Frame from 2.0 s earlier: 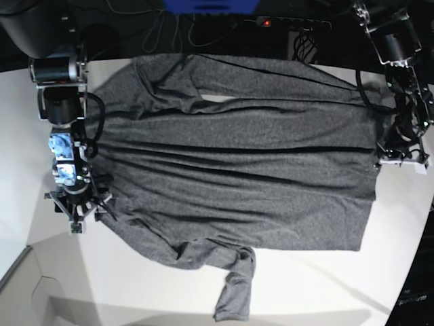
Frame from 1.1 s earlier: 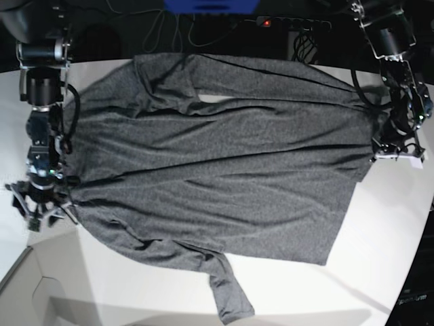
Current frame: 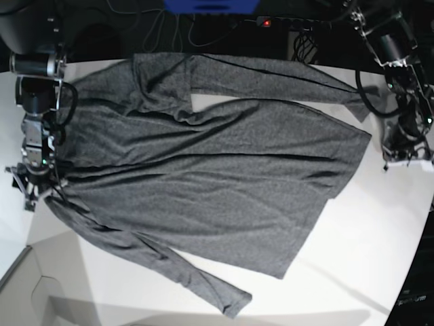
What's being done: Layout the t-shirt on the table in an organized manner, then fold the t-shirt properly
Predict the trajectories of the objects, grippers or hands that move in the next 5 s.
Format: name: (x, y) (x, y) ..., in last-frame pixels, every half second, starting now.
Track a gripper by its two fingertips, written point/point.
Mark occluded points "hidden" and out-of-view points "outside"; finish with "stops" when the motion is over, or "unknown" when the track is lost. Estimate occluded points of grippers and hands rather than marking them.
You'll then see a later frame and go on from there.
grey long-sleeved t-shirt: (201, 163) (194, 162) (192, 162) (194, 161) (221, 162) (228, 159) (227, 159) (227, 159) (227, 159) (232, 154) (233, 153)
robot's left gripper: (388, 161)/(387, 161) (331, 233)/(331, 233) (267, 249)/(267, 249) (305, 229)/(305, 229) (355, 210)/(355, 210) (373, 198)/(373, 198) (393, 206)/(393, 206) outside outside outside outside
robot's right gripper: (50, 195)/(31, 190) (31, 196)/(12, 187) (55, 183)/(33, 177) (58, 180)/(36, 174) (84, 197)/(60, 194) (113, 202)/(89, 200) (148, 257)/(126, 257) (150, 277)/(149, 277) (157, 231)/(156, 231) (155, 204)/(154, 204) (174, 209)/(172, 209)

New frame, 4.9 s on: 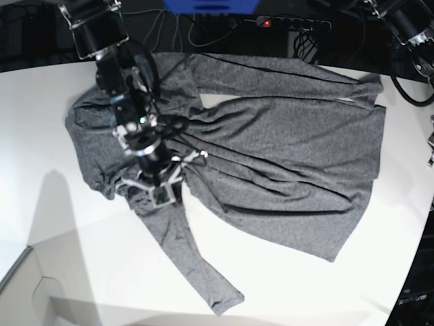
grey long-sleeved t-shirt: (233, 153) (233, 153) (233, 153) (233, 154) (232, 155) (232, 155) (224, 159) (218, 162) (216, 162) (218, 161) (223, 161)
robot's left gripper: outside outside outside outside outside (431, 167)/(431, 167) (420, 168)/(420, 168) (419, 164)/(419, 164) (370, 226)/(370, 226) (329, 222)/(329, 222) (358, 216)/(358, 216)
robot's right gripper: (179, 200)/(178, 201) (198, 240)/(197, 241) (176, 245)/(175, 245) (200, 226)/(199, 227) (222, 235)/(221, 236) (184, 223)/(183, 224) (152, 212)/(151, 212) (109, 239)/(108, 239) (102, 234)/(101, 234) (118, 177)/(117, 177) (110, 167)/(109, 167)

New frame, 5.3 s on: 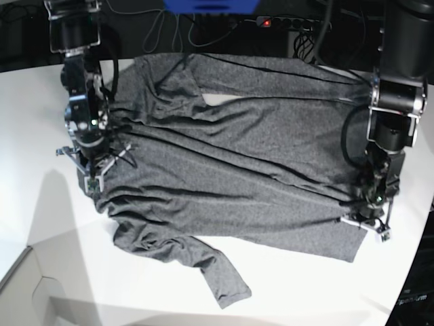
grey long-sleeved t-shirt: (227, 160) (229, 160) (228, 161) (227, 161) (221, 162) (216, 163) stops
robot's left gripper: (357, 223)/(357, 224) (371, 204)/(371, 204) (374, 149)/(374, 149) (383, 153)/(383, 153) (381, 147)/(381, 147) (409, 140)/(409, 140) (405, 88)/(387, 93) (403, 85)/(384, 90) (387, 83)/(370, 88) (378, 84)/(362, 89) (379, 99)/(378, 99)
robot's right gripper: (105, 171)/(104, 171) (85, 191)/(84, 191) (65, 191)/(64, 190) (89, 142)/(88, 142) (64, 150)/(63, 149) (48, 183)/(47, 183) (64, 121)/(63, 121) (75, 96)/(58, 95) (80, 86)/(61, 85) (80, 83)/(61, 81) (83, 77)/(64, 76)

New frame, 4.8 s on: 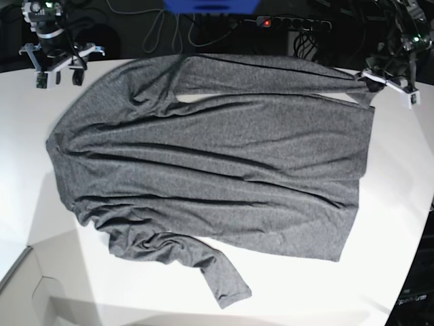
grey long-sleeved t-shirt: (214, 163) (215, 164) (215, 164) (215, 164) (214, 164) (213, 165) (211, 165) (210, 162) (210, 162) (210, 168) (210, 171)
robot's left gripper: (371, 89)/(371, 89) (394, 100)/(393, 100) (392, 101)/(391, 102) (391, 102)/(390, 102) (391, 102)/(390, 102) (391, 101)/(390, 102) (390, 100)/(389, 100) (385, 92)/(384, 92) (380, 88)/(379, 88) (382, 105)/(381, 105) (383, 119)/(383, 119)
robot's right gripper: (80, 81)/(61, 80) (111, 76)/(90, 77) (137, 73)/(115, 75) (150, 75)/(128, 76) (135, 80)/(134, 80) (115, 82)/(114, 82) (110, 64)/(109, 64) (94, 57)/(93, 57) (93, 59)/(92, 59) (96, 94)/(95, 94) (102, 115)/(101, 115)

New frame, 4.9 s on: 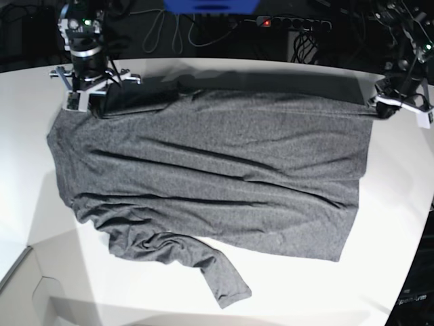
robot's left gripper: (383, 114)/(382, 115) (380, 120)/(379, 120) (375, 132)/(374, 132) (367, 116)/(367, 116) (369, 118)/(364, 121) (375, 111)/(370, 114) (388, 112)/(368, 121) (394, 112)/(370, 122) (384, 106)/(363, 118) (373, 116)/(350, 125) (368, 119)/(353, 126)
robot's right gripper: (100, 112)/(99, 112) (104, 120)/(104, 120) (107, 123)/(106, 123) (107, 122)/(106, 122) (109, 118)/(108, 118) (110, 110)/(109, 110) (129, 96)/(117, 96) (136, 90)/(116, 91) (151, 86)/(132, 88) (172, 87)/(152, 90) (174, 85)/(155, 87)

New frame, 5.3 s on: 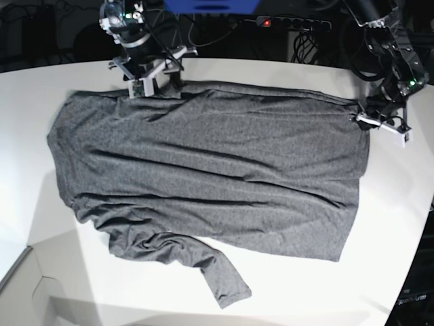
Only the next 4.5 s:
grey long-sleeved t-shirt: (210, 171) (209, 171) (209, 168) (212, 165) (213, 162) (214, 161) (212, 167) (210, 174) (208, 180) (206, 181)
robot's left gripper: (360, 121)/(357, 122) (353, 122)/(352, 123) (356, 117)/(354, 118) (366, 99)/(364, 99) (374, 108)/(373, 108) (383, 100)/(381, 100) (381, 113)/(379, 113) (377, 128)/(375, 129) (366, 155)/(364, 156) (371, 166)/(369, 167)
robot's right gripper: (179, 86)/(159, 88) (190, 85)/(171, 87) (167, 80)/(166, 80) (166, 73)/(165, 73) (167, 64)/(166, 65) (164, 59)/(163, 59) (164, 71)/(163, 71) (161, 98)/(160, 99) (157, 123)/(156, 123) (159, 134)/(158, 134)

